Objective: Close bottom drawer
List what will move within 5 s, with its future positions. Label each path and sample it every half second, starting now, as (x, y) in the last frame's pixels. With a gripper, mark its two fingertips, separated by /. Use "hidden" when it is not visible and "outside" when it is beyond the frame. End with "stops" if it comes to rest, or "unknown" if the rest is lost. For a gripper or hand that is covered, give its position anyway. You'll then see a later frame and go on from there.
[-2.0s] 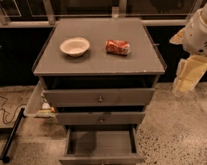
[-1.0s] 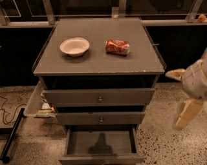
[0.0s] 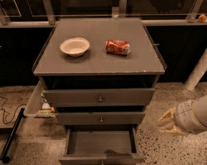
robot gripper with yellow fingers: (158, 122)/(160, 131) (153, 126)/(154, 134) (145, 138)/(145, 142) (139, 144)/(140, 148) (136, 149)/(136, 151) (130, 150)/(130, 153) (125, 151)/(125, 154) (125, 151)/(125, 154) (124, 154)/(124, 156) (121, 157)/(122, 160) (120, 159)/(120, 162)

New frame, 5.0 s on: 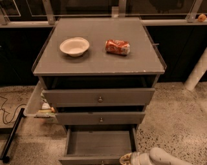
gray wooden drawer with metal knob: (102, 146) (102, 145) (102, 144) (102, 144) (102, 144) (102, 139) (102, 138) (102, 136) (102, 134) (102, 132) (102, 130)
robot gripper with yellow fingers: (120, 159)/(120, 162) (120, 160)/(120, 162) (121, 160)/(121, 162) (121, 160)/(121, 163) (120, 158)/(122, 164) (121, 151)/(125, 164) (117, 147)/(117, 160) (116, 146)/(116, 148) (116, 143)/(116, 145) (116, 141)/(116, 143) (117, 136)/(119, 150)

